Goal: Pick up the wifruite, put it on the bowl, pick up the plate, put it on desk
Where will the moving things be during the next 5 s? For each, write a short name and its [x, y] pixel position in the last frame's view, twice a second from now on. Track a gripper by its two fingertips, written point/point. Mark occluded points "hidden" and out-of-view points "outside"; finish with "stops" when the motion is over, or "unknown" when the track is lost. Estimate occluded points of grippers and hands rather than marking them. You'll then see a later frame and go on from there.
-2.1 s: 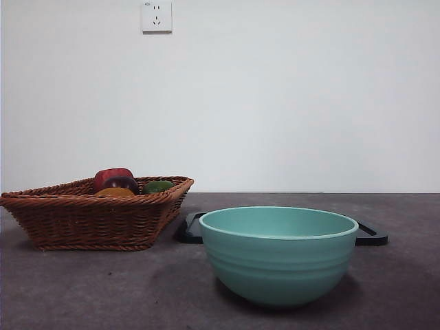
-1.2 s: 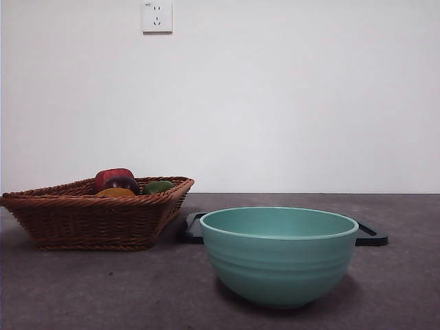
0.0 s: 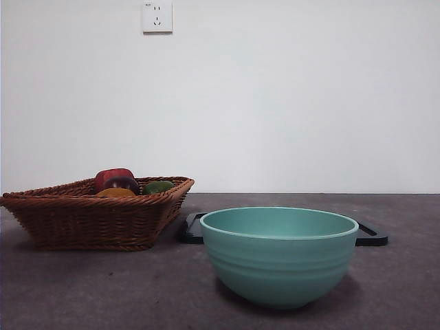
orange fruit: [113, 207] [113, 207] [113, 207] [113, 207] [113, 207] [113, 207] [113, 207] [113, 207] [113, 207] [108, 199] [105, 150]
left gripper: outside outside outside outside outside [15, 96]/[81, 45] [43, 113]/[109, 77] [79, 176]/[142, 162] [83, 211]/[140, 205] [86, 207]/[131, 204] [85, 152]/[135, 159]

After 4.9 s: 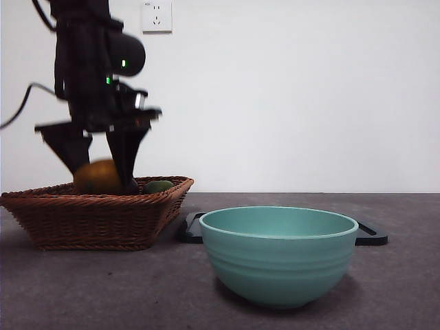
orange fruit: [98, 179] [120, 78] [215, 86] [275, 217] [277, 243] [280, 256] [283, 258] stops
left gripper: [82, 182]/[126, 187] [93, 77]/[155, 88] [185, 89]/[258, 96] [248, 220]/[317, 232] [248, 245]/[315, 257] [246, 246]/[328, 258] [251, 217]/[344, 228] outside outside outside outside

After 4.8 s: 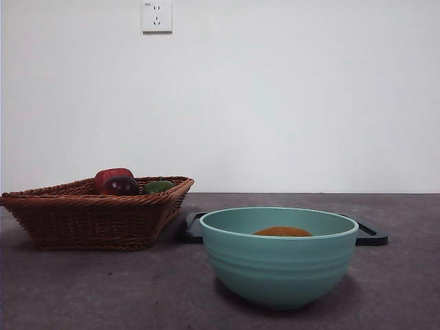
orange fruit: [283, 258] [283, 258] [283, 258] [281, 257] [279, 209] [273, 195] hidden hidden hidden hidden hidden
teal bowl: [279, 254] [279, 254] [279, 254] [287, 255] [284, 207] [275, 192] [272, 204] stops
right gripper: outside outside [320, 212]/[395, 216] [336, 250]/[358, 249] [329, 203]/[336, 201] [311, 187]/[317, 187] [298, 197]/[316, 201] [297, 101]/[340, 109] outside outside outside

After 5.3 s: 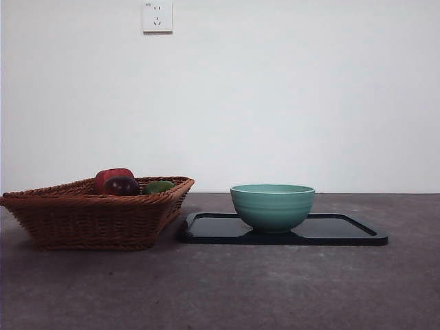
orange fruit: hidden hidden hidden hidden hidden hidden hidden [267, 168] [261, 82] [231, 39] [136, 91]
left gripper: outside [199, 42]/[242, 3] [234, 133]/[299, 126] [246, 176]/[305, 175] [247, 197]/[302, 199] [248, 201]/[300, 203] [251, 197]/[295, 200] [252, 169]/[290, 173] [245, 88]/[285, 89] [211, 44]/[257, 47] [114, 89]/[163, 108]

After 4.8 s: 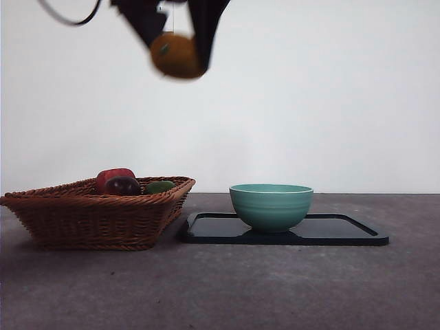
orange fruit: [178, 56] [86, 134] [97, 178] [105, 206] [105, 210] stops
left gripper: [155, 53]/[204, 70] [66, 132]/[115, 154] [79, 183]/[125, 191] [84, 202]/[132, 204] [74, 140]/[135, 138] [68, 105]/[136, 100] outside outside outside outside outside
right gripper: outside outside outside outside outside outside outside outside [324, 39]/[397, 76] [263, 165]/[322, 180] [298, 201]/[323, 211]

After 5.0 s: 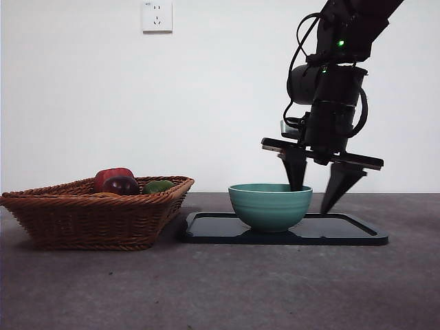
teal bowl: [270, 207] [280, 144] [293, 108] [296, 252] [291, 256] stops
right gripper: [297, 204]/[322, 214] [319, 137]/[334, 142] [345, 96]/[352, 97] [347, 243]/[354, 243] [310, 218]/[382, 230] outside outside outside outside outside outside

